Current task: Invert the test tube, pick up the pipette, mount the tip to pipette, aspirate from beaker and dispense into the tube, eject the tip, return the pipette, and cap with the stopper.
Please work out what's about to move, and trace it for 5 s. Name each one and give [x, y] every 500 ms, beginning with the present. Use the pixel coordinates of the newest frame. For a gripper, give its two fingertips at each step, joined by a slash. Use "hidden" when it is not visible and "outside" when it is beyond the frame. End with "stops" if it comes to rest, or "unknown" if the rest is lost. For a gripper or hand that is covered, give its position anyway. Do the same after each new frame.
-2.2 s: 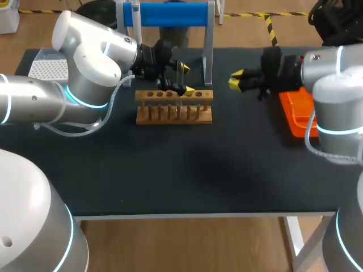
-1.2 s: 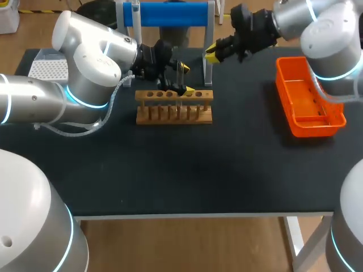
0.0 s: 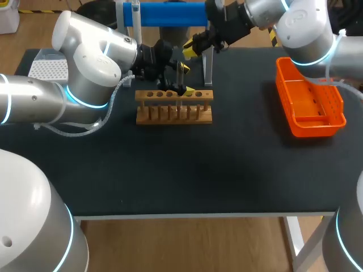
small white stopper: [184, 51] [182, 54] [180, 56] [179, 58] stops
robot's right gripper: [183, 54]/[183, 51] [180, 57]/[180, 53] [177, 59]/[177, 55] stops

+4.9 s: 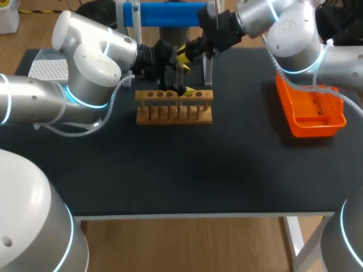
robot's right gripper: [175, 60]/[176, 57] [175, 62]/[175, 59] [176, 65]/[176, 62] [178, 65]/[180, 52] [188, 63]/[189, 43] [187, 55]/[187, 50] [182, 55]/[182, 54] [178, 57]/[178, 56] [176, 57]/[176, 57] [174, 58]/[174, 58] [173, 60]/[173, 60]

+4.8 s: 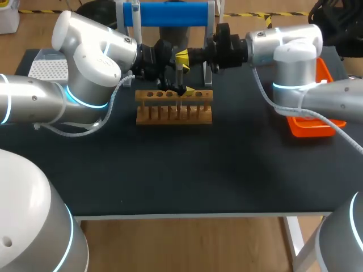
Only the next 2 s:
robot's right gripper: [174, 59]/[174, 59] [173, 60]/[173, 59] [175, 52]/[175, 52] [192, 56]/[192, 42] [206, 69]/[207, 48]

